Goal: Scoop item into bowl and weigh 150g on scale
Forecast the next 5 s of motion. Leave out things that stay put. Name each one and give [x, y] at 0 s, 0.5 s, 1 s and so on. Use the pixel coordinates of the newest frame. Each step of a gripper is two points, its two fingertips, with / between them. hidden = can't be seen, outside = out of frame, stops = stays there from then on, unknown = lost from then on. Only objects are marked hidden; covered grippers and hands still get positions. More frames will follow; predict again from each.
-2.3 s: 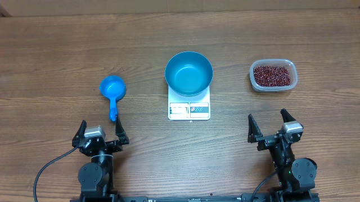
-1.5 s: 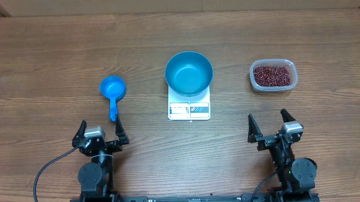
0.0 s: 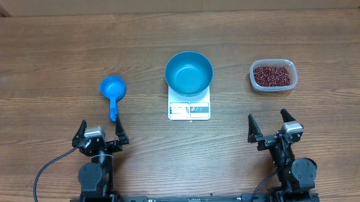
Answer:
robot's left gripper: [87, 121]/[117, 116] [87, 121]/[117, 116] [87, 121]/[117, 116] [87, 121]/[117, 116] [87, 121]/[117, 116] [87, 121]/[117, 116] [91, 118]/[122, 116] [67, 119]/[108, 119] [87, 88]/[119, 89] [117, 92]/[117, 92] [115, 115]/[132, 109]

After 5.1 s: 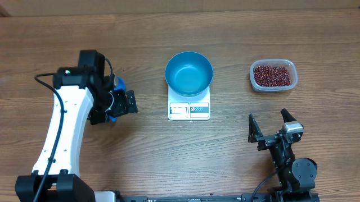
robot's left gripper: [110, 119]/[137, 109] [105, 106]/[131, 98] [105, 102]/[131, 94] [106, 108]/[131, 100] [119, 114]/[139, 108] [110, 95]/[135, 87] [114, 97]/[132, 91] [116, 101]/[129, 95] [116, 104]/[129, 98] [115, 106]/[128, 100] [116, 104]/[124, 100]

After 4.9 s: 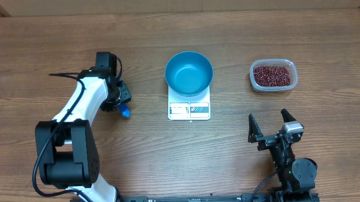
blue measuring scoop: [115, 93] [115, 93] [115, 92] [114, 92] [115, 89] [123, 71] [123, 65] [122, 64] [124, 64] [130, 65] [137, 66]
robot's left gripper: [115, 105]/[125, 100] [118, 103]/[126, 99] [116, 102]/[123, 98] [118, 100]/[121, 99] [120, 100]/[122, 98] [127, 77]/[129, 75] [125, 75]/[126, 73] [125, 74]/[126, 71] [126, 74]/[127, 71] [131, 75]/[133, 72] [139, 75]/[140, 73]
robot's right gripper: [252, 115]/[282, 110] [252, 115]/[282, 110] [252, 115]/[282, 110] [252, 115]/[282, 110] [252, 115]/[282, 110] [252, 115]/[282, 110] [252, 115]/[282, 110] [252, 115]/[282, 110] [252, 115]/[282, 110] [253, 115]/[282, 110] [278, 92]/[312, 95]

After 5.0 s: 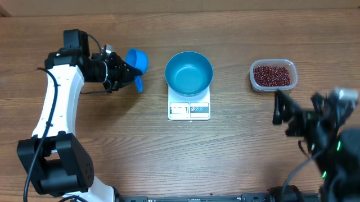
blue measuring scoop: [137, 66] [138, 68] [144, 74] [151, 80] [157, 85] [168, 79] [168, 79] [167, 74] [163, 56] [184, 43] [249, 47]
robot's left gripper: [139, 75]/[140, 73] [140, 77]/[141, 74] [143, 85]/[144, 82] [159, 89]/[160, 86] [163, 89]/[164, 85] [171, 85]/[173, 82] [172, 85]/[173, 82] [170, 81]/[171, 78] [165, 68]/[169, 58] [153, 61]/[161, 41] [140, 58]/[148, 44]
robot's right gripper: [278, 92]/[312, 95] [222, 70]/[234, 70] [168, 80]/[185, 82] [159, 86]/[176, 89] [156, 87]/[179, 92] [167, 89]/[176, 92] [173, 88]/[174, 88] [169, 84]/[169, 84] [164, 72]/[164, 72] [192, 59]/[192, 59] [269, 61]/[269, 61]

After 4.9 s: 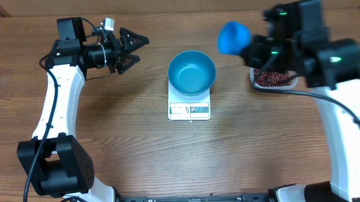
blue measuring scoop: [239, 42] [287, 70] [287, 73] [287, 76] [287, 76] [287, 76] [287, 76] [285, 76] [283, 76] stops
robot's left gripper: [140, 58]/[148, 41] [156, 60]/[156, 60] [178, 72]/[178, 72] [187, 79]/[187, 79] [178, 83]/[179, 83] [168, 84]/[169, 84] [165, 85]/[165, 85] [175, 67]/[175, 67] [183, 72]/[183, 72] [183, 72]/[183, 72] [176, 83]/[176, 83]
robot's right gripper: [251, 56]/[251, 56] [291, 78]/[291, 78] [287, 84]/[287, 84] [286, 85]/[286, 85] [286, 86]/[286, 86] [286, 86]/[286, 86] [286, 86]/[286, 86] [286, 85]/[286, 85] [284, 84]/[285, 84] [281, 83]/[281, 83] [281, 83]/[281, 83]

